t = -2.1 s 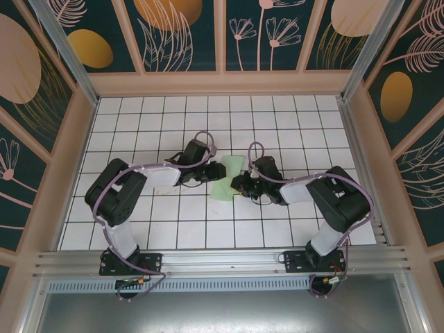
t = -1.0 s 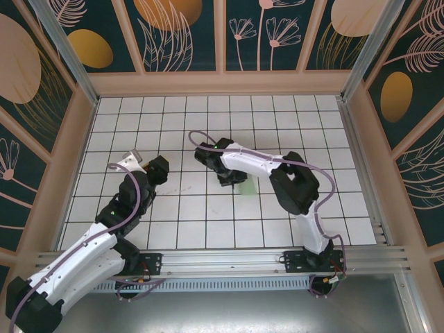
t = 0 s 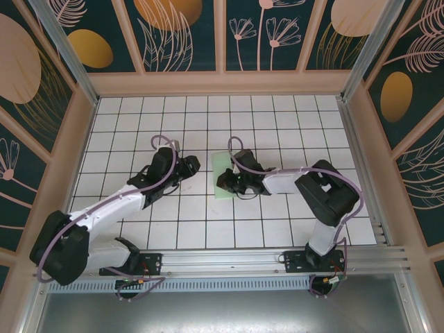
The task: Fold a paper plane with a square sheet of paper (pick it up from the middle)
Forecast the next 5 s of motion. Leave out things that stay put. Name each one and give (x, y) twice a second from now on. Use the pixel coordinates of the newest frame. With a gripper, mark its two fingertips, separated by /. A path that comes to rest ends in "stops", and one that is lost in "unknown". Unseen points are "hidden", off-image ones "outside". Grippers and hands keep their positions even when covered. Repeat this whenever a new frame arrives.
robot's left gripper: (189, 165)/(196, 161) (210, 160)/(215, 158) (215, 164)/(219, 162) stops
robot's right gripper: (218, 184)/(219, 185) (220, 187)/(223, 189) (239, 174)/(244, 178) (237, 176)/(241, 179) (235, 176)/(240, 180) (233, 176)/(238, 180) (230, 169)/(235, 172) (231, 167)/(237, 171) (231, 165)/(239, 169) (233, 171)/(238, 174) (232, 172)/(235, 174)

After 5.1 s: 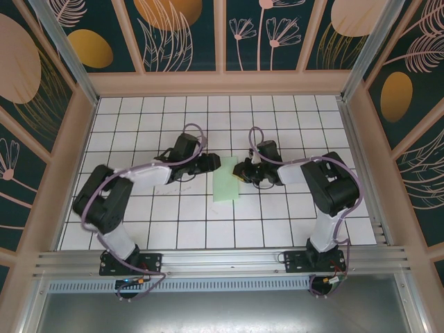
robot's left gripper: (210, 165)/(219, 163) (219, 188)/(230, 194) (230, 197)/(240, 206) (230, 193)/(232, 195) (233, 194)/(233, 195) (232, 193)/(232, 193) (231, 194)/(231, 194) (227, 193)/(227, 193) (222, 187)/(223, 187) (219, 186)/(219, 186) (217, 184)/(217, 184)
robot's right gripper: (232, 173)/(234, 174) (232, 175)/(233, 175) (232, 176)/(233, 177) (233, 177)/(234, 178) (234, 175)/(238, 178) (236, 165)/(239, 167) (227, 165)/(229, 166) (228, 169)/(230, 170) stops

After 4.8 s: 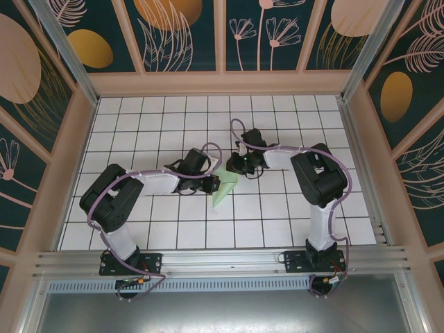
robot's right gripper: (227, 169)/(229, 170) (227, 170)/(229, 170) (227, 170)/(229, 170) (227, 170)/(229, 170) (227, 170)/(229, 170) (227, 170)/(229, 170) (226, 167)/(229, 168) (227, 169)/(229, 169) (227, 169)/(229, 169) (227, 169)/(229, 169) (233, 157)/(236, 159)

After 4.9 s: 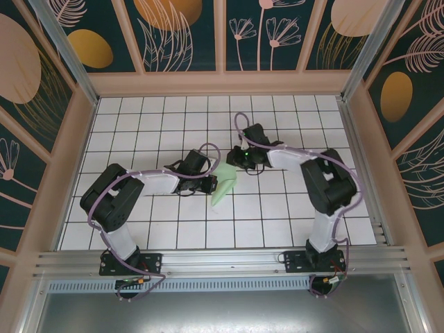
robot's right gripper: (228, 161)/(232, 163) (223, 190)/(223, 190) (212, 198)/(213, 199) (212, 200)/(212, 200) (213, 202)/(214, 202) (213, 202)/(214, 202) (211, 203)/(212, 203) (216, 196)/(216, 196) (219, 195)/(219, 195) (220, 197)/(220, 197) (224, 188)/(225, 188)

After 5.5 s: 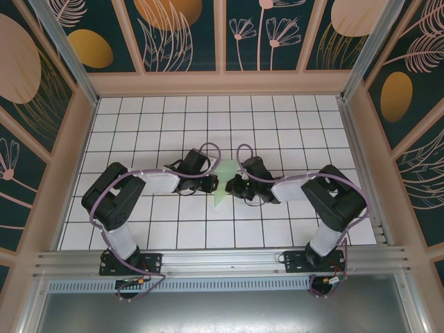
robot's left gripper: (216, 185)/(216, 185) (216, 185)/(216, 185) (216, 185)/(216, 185) (216, 185)/(217, 185) (216, 185)/(217, 185) (216, 185)/(216, 185) (216, 185)/(217, 185) (213, 183)/(219, 185) (219, 176)/(222, 176) (220, 194)/(221, 194) (220, 194)/(220, 194)
robot's right gripper: (226, 188)/(227, 189) (230, 183)/(230, 184) (232, 180)/(233, 181) (235, 181)/(235, 182) (236, 176)/(237, 177) (236, 179)/(237, 180) (228, 177)/(229, 178) (229, 182)/(229, 183) (229, 182)/(229, 183) (229, 181)/(230, 182) (222, 179)/(223, 179)

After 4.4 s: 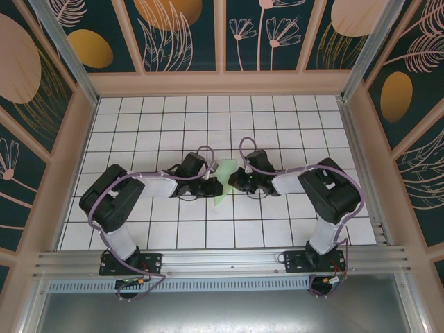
robot's left gripper: (222, 192)/(223, 192) (220, 194)/(220, 194) (219, 194)/(220, 194) (222, 187)/(223, 187) (225, 194)/(226, 194) (223, 198)/(224, 198) (217, 203)/(219, 203) (211, 202)/(213, 202) (218, 194)/(219, 194) stops

